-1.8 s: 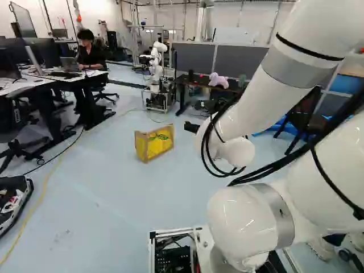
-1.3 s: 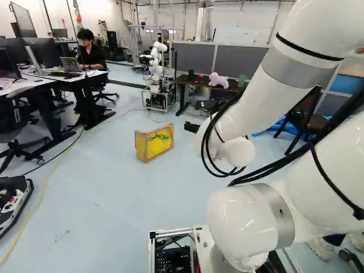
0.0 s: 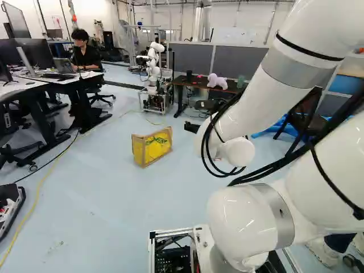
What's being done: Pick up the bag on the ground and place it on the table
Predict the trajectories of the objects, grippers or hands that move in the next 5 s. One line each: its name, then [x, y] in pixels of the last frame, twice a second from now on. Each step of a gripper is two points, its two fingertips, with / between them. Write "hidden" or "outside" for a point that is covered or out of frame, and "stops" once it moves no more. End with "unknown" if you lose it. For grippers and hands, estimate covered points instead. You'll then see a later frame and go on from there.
yellow jute tote bag: [152, 147] [160, 150] [169, 154] [178, 162] [182, 171] [186, 181] [189, 188] stops
robot's right gripper: [188, 122]/[213, 122] [188, 122]/[213, 122] [188, 122]/[213, 122] [188, 122]/[213, 122] [188, 122]/[213, 122] [188, 122]/[213, 122] [188, 122]/[213, 122] [188, 121]/[212, 120] [187, 121]/[210, 121] [186, 125]/[209, 125] [187, 129]/[208, 130]

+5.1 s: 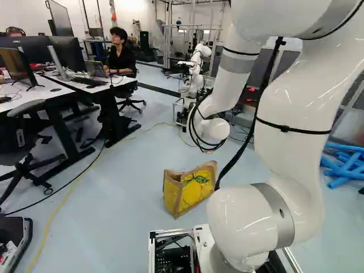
robot's right gripper: [187, 130]/[208, 131] [186, 136]/[207, 137] [185, 138]/[204, 139] [183, 143]/[201, 144] [182, 149]/[199, 150] [182, 155]/[199, 159] [182, 156]/[198, 164] [184, 158]/[197, 170] [185, 162]/[196, 175] [185, 167]/[195, 180] [184, 169]/[194, 182]

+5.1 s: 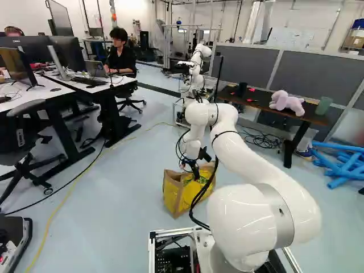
robot's right gripper: [184, 169]/[194, 182] [183, 172]/[193, 185] [183, 175]/[192, 186] [186, 181]/[187, 182] [187, 180]/[188, 181] [188, 179]/[188, 180] [189, 179]/[190, 179] [191, 180]/[191, 181] [193, 180]/[193, 180] [195, 180]/[196, 181] [198, 180]/[198, 181]

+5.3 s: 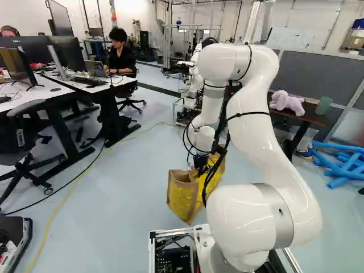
yellow jute tote bag: [195, 187] [196, 184] [196, 182] [196, 181] [196, 179] [196, 177] [196, 174] [196, 172] [199, 166] [203, 160] [206, 154]
robot's right gripper: [198, 178]/[198, 179] [199, 174]/[199, 175] [199, 171]/[200, 172] [199, 171]/[200, 171] [199, 167]/[200, 168] [199, 164]/[200, 165] [199, 162]/[200, 162] [200, 159]/[200, 159] [203, 153]/[204, 153] [207, 148]/[208, 148] [210, 142]/[211, 143]

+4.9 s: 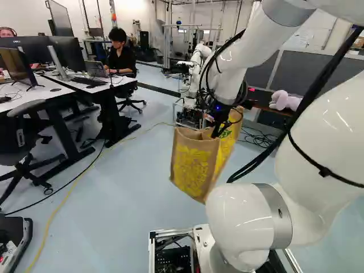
yellow jute tote bag: [205, 155] [207, 149] [208, 143] [209, 137] [210, 131] stops
robot's right gripper: [210, 143]/[210, 144] [213, 138]/[213, 139] [214, 134]/[215, 134] [214, 126]/[215, 127] [215, 119]/[216, 119] stops

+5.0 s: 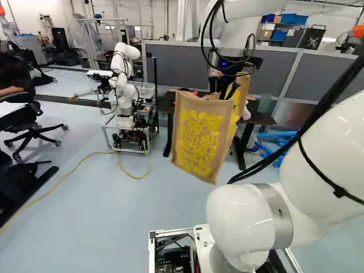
yellow jute tote bag: [210, 129] [210, 128] [210, 128] [210, 127] [211, 123] [212, 117] [214, 111] [215, 107] [216, 104] stops
robot's right gripper: [215, 116]/[216, 117] [215, 116]/[216, 117] [215, 116]/[216, 117] [215, 116]/[216, 117] [216, 112]/[217, 112] [218, 105]/[219, 105] [221, 97]/[222, 97] [223, 91]/[224, 91] stops

